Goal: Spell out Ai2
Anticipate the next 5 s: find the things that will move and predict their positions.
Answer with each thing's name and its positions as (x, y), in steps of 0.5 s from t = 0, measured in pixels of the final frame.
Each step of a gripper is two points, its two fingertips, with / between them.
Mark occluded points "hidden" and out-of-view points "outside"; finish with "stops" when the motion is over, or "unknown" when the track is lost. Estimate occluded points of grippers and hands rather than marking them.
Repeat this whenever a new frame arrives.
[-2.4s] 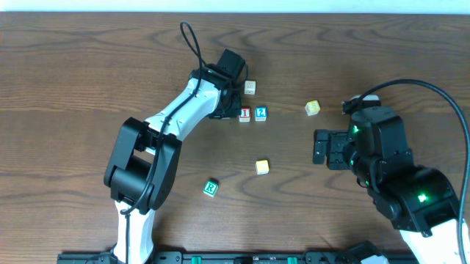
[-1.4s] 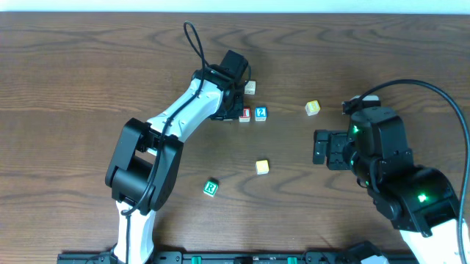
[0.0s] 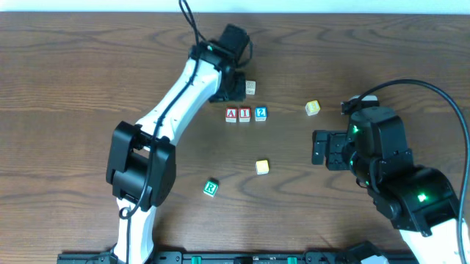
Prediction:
robot's left gripper: (224, 95)/(237, 95) (212, 96)/(212, 96) (221, 114)/(222, 113) (223, 110)/(223, 110) (223, 113)/(224, 113) (227, 114)/(227, 114) (229, 115)/(230, 115) (230, 113)/(231, 113) (230, 113)/(231, 113) (211, 107)/(212, 107) (203, 138)/(204, 138)
robot's right gripper: (314, 134)/(358, 132) (292, 109)/(292, 109) (278, 117)/(278, 117) (274, 111)/(274, 111) (273, 111)/(273, 111) (269, 114)/(269, 114) (265, 116)/(265, 116) (264, 114)/(264, 114) (263, 115)/(263, 115) (281, 119)/(281, 119) (314, 156)/(314, 156)

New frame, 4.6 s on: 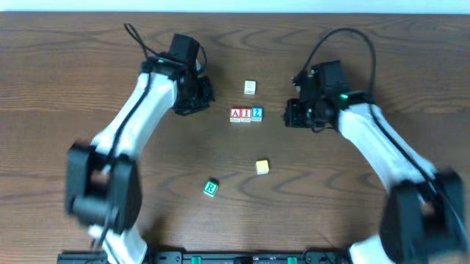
robot's left gripper: (208, 104)/(209, 104) (194, 158)/(194, 159) (157, 176)/(196, 185) (156, 177)/(196, 186) (132, 168)/(174, 170) (93, 166)/(136, 159) (109, 175)/(146, 168) (116, 173)/(152, 167) stops
robot's right gripper: (286, 116)/(286, 116) (327, 176)/(327, 176) (336, 222)/(375, 205) (336, 230)/(376, 214) (336, 230)/(376, 214) (336, 230)/(375, 214) (336, 229)/(376, 214) (336, 229)/(376, 214) (336, 229)/(376, 214) (344, 208)/(389, 195) (333, 181)/(376, 171)

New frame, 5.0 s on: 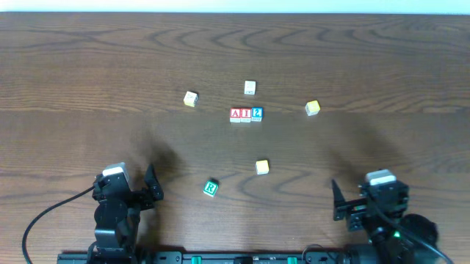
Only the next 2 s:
robot's right gripper: (333, 181)/(376, 171) (320, 191)/(357, 182) stops

